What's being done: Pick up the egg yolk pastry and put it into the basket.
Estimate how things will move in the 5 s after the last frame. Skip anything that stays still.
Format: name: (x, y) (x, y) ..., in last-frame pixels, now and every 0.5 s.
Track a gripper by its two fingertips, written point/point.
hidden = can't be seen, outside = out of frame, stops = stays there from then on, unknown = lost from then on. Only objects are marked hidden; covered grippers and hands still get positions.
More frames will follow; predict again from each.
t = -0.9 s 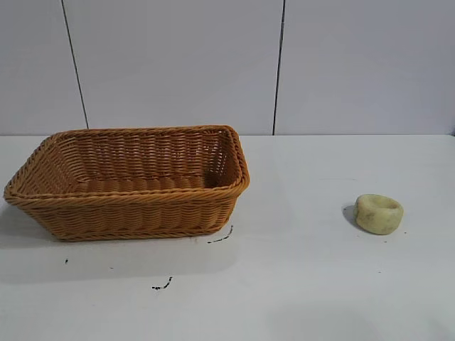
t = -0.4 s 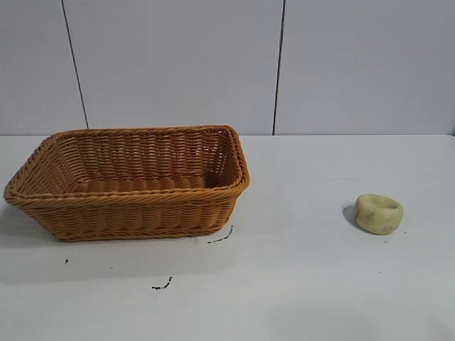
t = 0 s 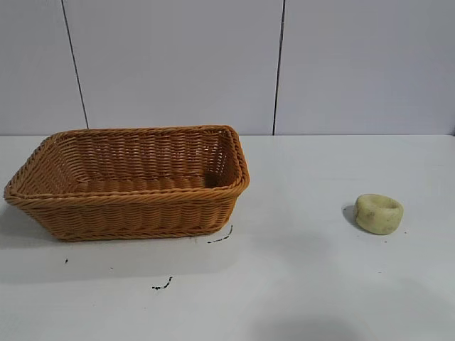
pale yellow egg yolk pastry: (378, 214) (378, 214) (378, 214) (378, 214) (378, 214) (382, 203) (383, 120) (290, 76) (175, 112) (142, 180) (138, 188)
robot's right gripper: outside outside (383, 151)/(428, 152) (354, 174)/(395, 174) (346, 204)/(386, 205) (364, 207)/(376, 207) (368, 110)/(378, 110) (285, 64)/(295, 64) (146, 120)/(156, 118) (113, 161)/(139, 153) (130, 104)/(171, 100)

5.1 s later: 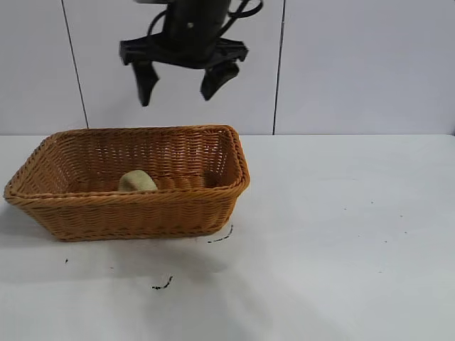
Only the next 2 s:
robot's right gripper: (151, 93)/(190, 90) (302, 84)/(337, 84) (348, 74)/(386, 73) (418, 69)/outside outside

